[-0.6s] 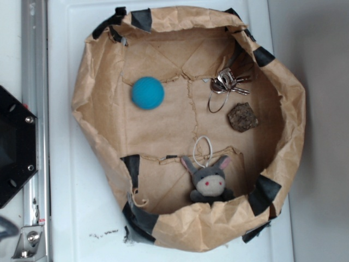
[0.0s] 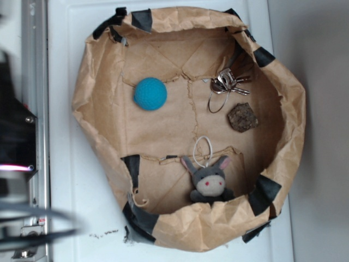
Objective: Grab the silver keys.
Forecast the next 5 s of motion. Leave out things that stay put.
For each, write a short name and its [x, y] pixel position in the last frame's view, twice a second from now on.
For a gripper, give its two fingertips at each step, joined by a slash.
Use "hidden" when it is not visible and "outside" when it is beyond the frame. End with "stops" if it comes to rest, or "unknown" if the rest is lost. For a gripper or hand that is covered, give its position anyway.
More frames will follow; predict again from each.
black robot gripper: outside outside [161, 82]/[183, 177] [175, 68]/[201, 163] [189, 67]/[216, 152] [202, 77]/[227, 153] [219, 77]/[240, 148] [227, 77]/[243, 138] [228, 79]/[240, 126] [228, 81]/[236, 113] [223, 88]/[227, 105]

